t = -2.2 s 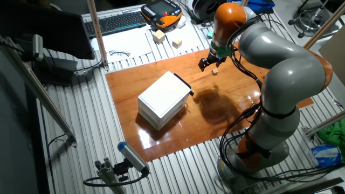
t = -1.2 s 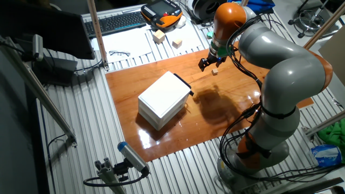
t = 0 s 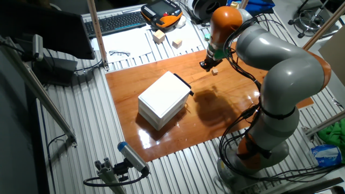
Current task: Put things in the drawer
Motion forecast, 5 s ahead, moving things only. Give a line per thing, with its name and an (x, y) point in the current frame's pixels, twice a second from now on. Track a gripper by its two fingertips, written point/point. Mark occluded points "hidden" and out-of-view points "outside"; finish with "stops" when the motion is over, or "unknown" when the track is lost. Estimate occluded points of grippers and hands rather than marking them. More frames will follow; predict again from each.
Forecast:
gripper: (206, 70)/(208, 70) (204, 71)/(204, 71) (202, 70)/(202, 70) (200, 71)/(200, 71) stops

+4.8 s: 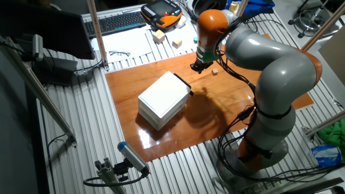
gripper: (199, 72)/(199, 72) (199, 72)/(199, 72) (199, 72)/(199, 72) (199, 72)/(199, 72) (199, 72)/(199, 72) (195, 71)/(195, 71) (193, 71)/(193, 71) (191, 71)/(191, 71) (190, 72)/(190, 72) (189, 72)/(189, 72) (187, 73)/(188, 73)

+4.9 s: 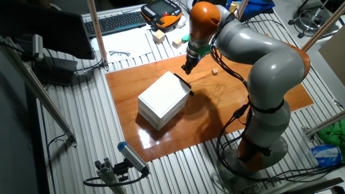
gripper: (187, 73)/(188, 72) (185, 75)/(188, 73) (182, 76)/(187, 72) (182, 76)/(186, 73) (181, 77)/(184, 74) (180, 77)/(184, 75) (180, 78)/(183, 76) (181, 77)/(182, 76) stops

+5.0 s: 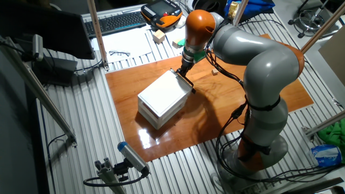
white drawer with black handle: (170, 93) (171, 92) (172, 91) (174, 90) (175, 89) (176, 89) (177, 88) stops
gripper: (183, 75)/(184, 75) (184, 74)/(185, 74) (185, 74)/(186, 73) (187, 73)/(187, 72) (188, 73)/(189, 72) (189, 72)/(190, 72) (190, 72)/(191, 72) stops

